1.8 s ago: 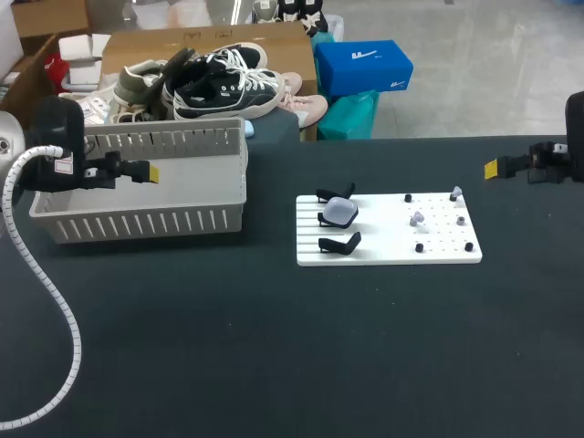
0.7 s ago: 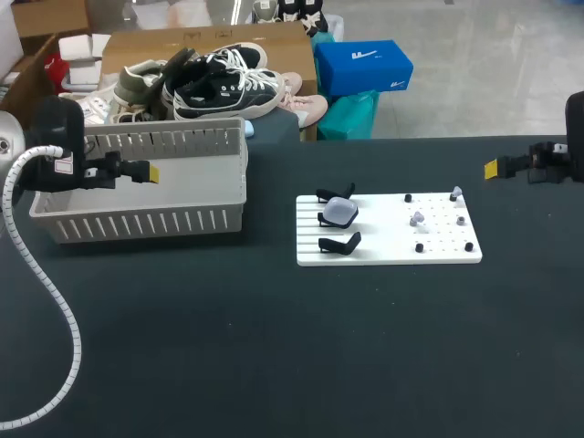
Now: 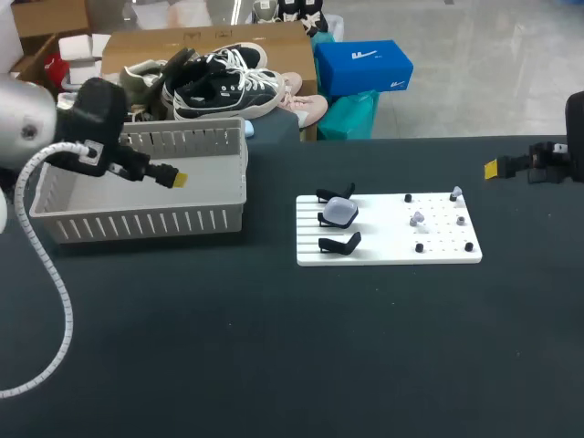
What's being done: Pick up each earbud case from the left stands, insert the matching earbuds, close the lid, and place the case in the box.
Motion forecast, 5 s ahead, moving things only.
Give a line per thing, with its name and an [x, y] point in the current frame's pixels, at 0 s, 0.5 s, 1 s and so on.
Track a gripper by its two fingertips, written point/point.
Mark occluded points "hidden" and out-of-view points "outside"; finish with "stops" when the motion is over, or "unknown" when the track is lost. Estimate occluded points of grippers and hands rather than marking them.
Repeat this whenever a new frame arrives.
robot's left gripper: [145, 163]/[181, 181] [212, 147]/[233, 184] [259, 159]/[269, 200] [290, 165]/[296, 202] [304, 181]/[310, 216] [326, 190]/[333, 224] [329, 193]/[336, 227] [328, 197]/[334, 228] [328, 199]/[334, 224] [330, 202]/[334, 222] [331, 206]/[334, 223]

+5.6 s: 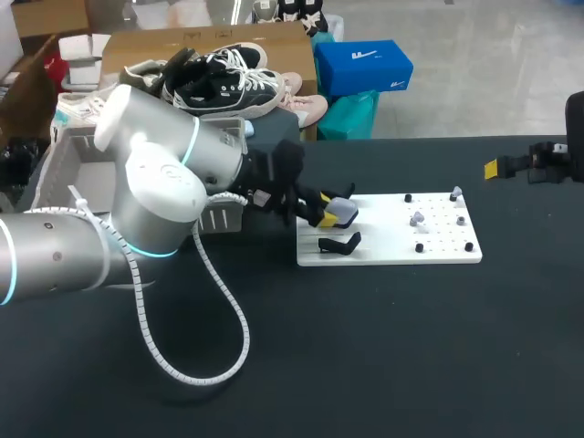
lavender earbud case: [339, 212] [339, 209] [341, 200] [351, 184] [369, 181] [370, 183] [370, 185] [372, 177] [374, 169] [375, 162] [375, 162]
robot's left gripper: [332, 209]/[334, 221] [331, 208]/[333, 218] [331, 201]/[333, 210] [343, 181]/[345, 191] [360, 178]/[361, 190] [363, 181]/[365, 192] [362, 187]/[363, 197] [355, 170]/[356, 182] [364, 169]/[364, 181] [369, 164]/[369, 176] [369, 164]/[369, 176]
robot's right gripper: [489, 173]/[528, 176] [489, 173]/[528, 176] [489, 173]/[528, 176] [443, 178]/[480, 171] [401, 188]/[433, 181] [378, 188]/[407, 182] [380, 173]/[407, 167] [420, 157]/[451, 148] [452, 169]/[486, 162] [455, 177]/[490, 168] [462, 182]/[496, 163]

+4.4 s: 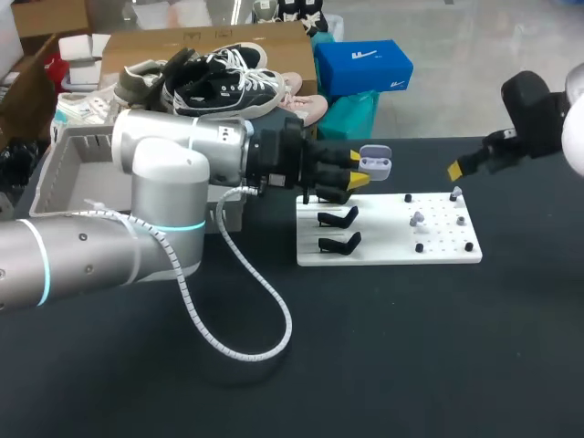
robot's right gripper: [453, 174]/[489, 166] [461, 178]/[497, 161] [459, 199]/[493, 182] [447, 204]/[481, 186] [447, 194]/[478, 182] [450, 195]/[470, 188] [449, 195]/[467, 189] [450, 196]/[465, 192] [450, 197]/[463, 193] stops

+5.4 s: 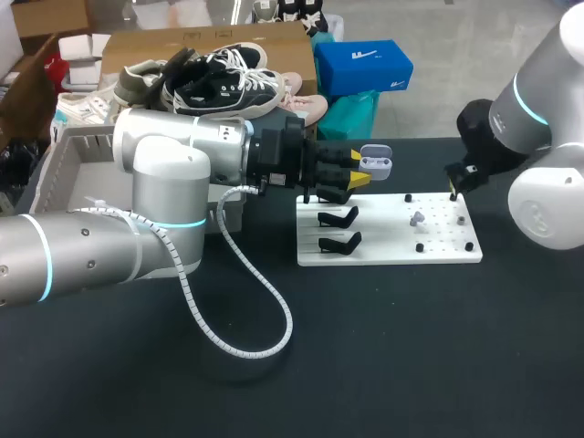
lavender earbud: hidden hidden hidden hidden [468, 183] [442, 163] [409, 143] [391, 139] [386, 143] [385, 146] [384, 148]
robot's right gripper: [457, 190]/[464, 188] [452, 194]/[460, 192] [459, 194]/[466, 192] [466, 189]/[475, 189] [467, 193]/[477, 196] [430, 161]/[439, 165] [402, 148]/[410, 153] [384, 147]/[392, 152] [383, 151]/[390, 156] [381, 153]/[388, 159] [380, 155]/[387, 161]

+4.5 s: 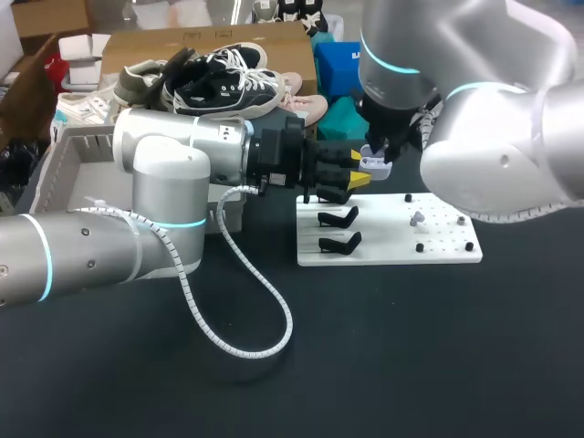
lavender earbud: [385, 146] [384, 148] [383, 149] [382, 150] [381, 152] [381, 153] [382, 158] [382, 162] stops
robot's right gripper: [381, 153]/[388, 159] [380, 155]/[387, 161] [379, 155]/[386, 160] [379, 155]/[385, 160] [378, 158]/[384, 163] [375, 160]/[386, 168] [382, 163]/[392, 171] [402, 193]/[417, 202] [407, 207]/[423, 214] [409, 211]/[429, 218] [415, 216]/[433, 222]

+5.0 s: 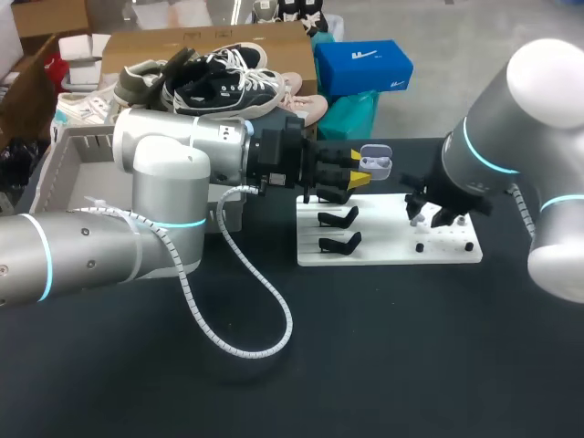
lavender earbud: [417, 217] [417, 217] [417, 217] [417, 217] [417, 215] [415, 211] [412, 198] [398, 160] [384, 151] [378, 154] [372, 157]
robot's right gripper: [415, 216]/[433, 222] [413, 216]/[429, 221] [412, 219]/[427, 224] [416, 219]/[424, 222] [418, 215]/[426, 218] [424, 221]/[432, 223] [416, 199]/[425, 197] [404, 154]/[412, 150] [386, 145]/[393, 141] [376, 148]/[383, 144] [372, 155]/[378, 150]

